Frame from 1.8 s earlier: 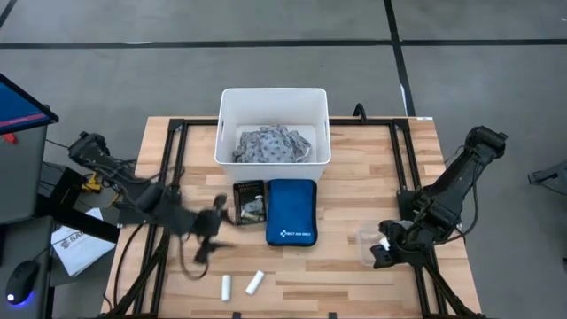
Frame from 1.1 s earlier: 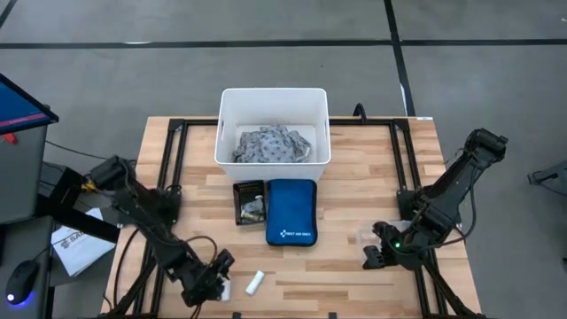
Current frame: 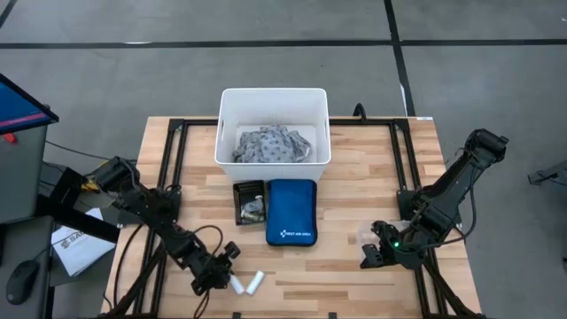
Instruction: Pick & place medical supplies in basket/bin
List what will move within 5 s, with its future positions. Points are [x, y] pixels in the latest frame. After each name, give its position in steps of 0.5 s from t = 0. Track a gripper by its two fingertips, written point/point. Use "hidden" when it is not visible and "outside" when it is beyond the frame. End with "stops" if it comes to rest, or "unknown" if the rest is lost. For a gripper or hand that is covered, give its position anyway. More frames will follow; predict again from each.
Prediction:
white gauze roll: [235, 283] [261, 238] [289, 197] [307, 172] [310, 165] [311, 164] [320, 161] hidden hidden [393, 243] [399, 244]
robot's left gripper: [233, 275]/[229, 279] [243, 249]/[241, 252] [291, 187]/[290, 190] [302, 162]/[302, 165] [302, 160]/[303, 163] [302, 160]/[303, 164] [297, 151]/[298, 156] [259, 122]/[263, 131] [256, 128]/[260, 137] [266, 183]/[265, 192] [248, 251]/[242, 259]
robot's right gripper: [361, 266]/[371, 265] [351, 244]/[356, 240] [330, 186]/[333, 172] [319, 180]/[322, 164] [311, 170]/[316, 155] [301, 167]/[303, 160] [309, 161]/[310, 157] [346, 192]/[347, 189] [380, 240]/[381, 237] [387, 243]/[388, 239] [391, 247]/[397, 237]

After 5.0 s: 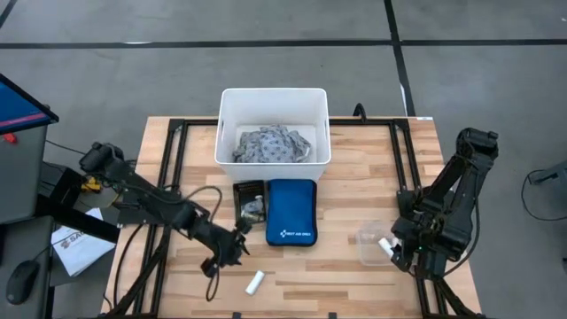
white gauze roll: [254, 283] [254, 283] [254, 283] [257, 283] [260, 286] [275, 260] [296, 215] [320, 173] [327, 173] stops
robot's left gripper: [249, 253]/[242, 262] [259, 260]/[251, 270] [263, 268]/[254, 273] [263, 276]/[252, 280] [267, 278]/[257, 282] [264, 279]/[262, 280] [284, 241]/[283, 243] [312, 169]/[312, 170] [319, 167]/[319, 169] stops
robot's right gripper: [392, 248]/[398, 237] [395, 251]/[401, 239] [397, 251]/[402, 240] [396, 254]/[401, 243] [397, 258]/[403, 247] [398, 258]/[404, 248] [382, 252]/[385, 240] [341, 199]/[348, 187] [329, 185]/[336, 172] [326, 181]/[331, 171] [327, 178]/[329, 173]

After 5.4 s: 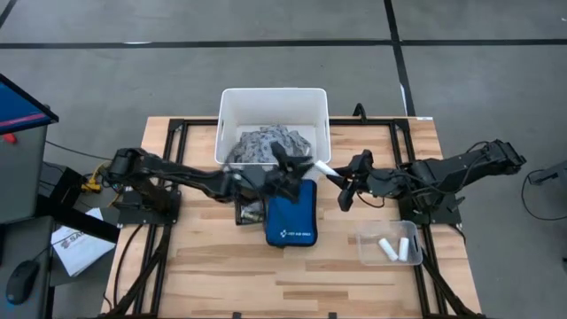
white gauze roll: [327, 169] [343, 204] [388, 241] [391, 243] [394, 246] stops
robot's left gripper: [313, 156]/[314, 162] [262, 119]/[267, 129] [241, 116]/[248, 127] [247, 125]/[253, 138] [245, 129]/[250, 142] [221, 177]/[221, 188] [239, 192]/[238, 203] [227, 191]/[225, 201] stops
robot's right gripper: [327, 175]/[329, 171] [344, 208]/[346, 204] [390, 245]/[392, 241] [400, 252]/[403, 247] [399, 255]/[406, 245] [377, 239]/[383, 230] [368, 223]/[374, 215] [362, 214]/[368, 210] [361, 214]/[367, 209] [357, 216]/[363, 211] [337, 227]/[336, 214]

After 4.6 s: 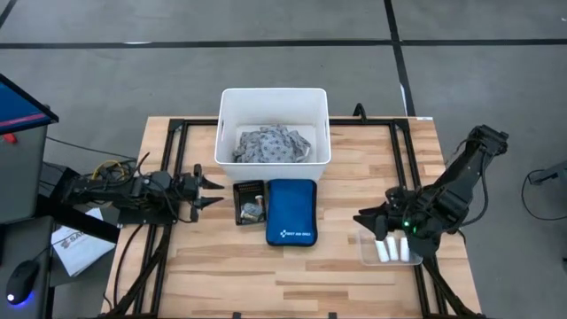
robot's right gripper: [354, 217]/[360, 211] [335, 229]/[331, 214] [329, 218]/[324, 201] [336, 201]/[335, 187] [344, 201]/[343, 187] [351, 198]/[351, 184] stops

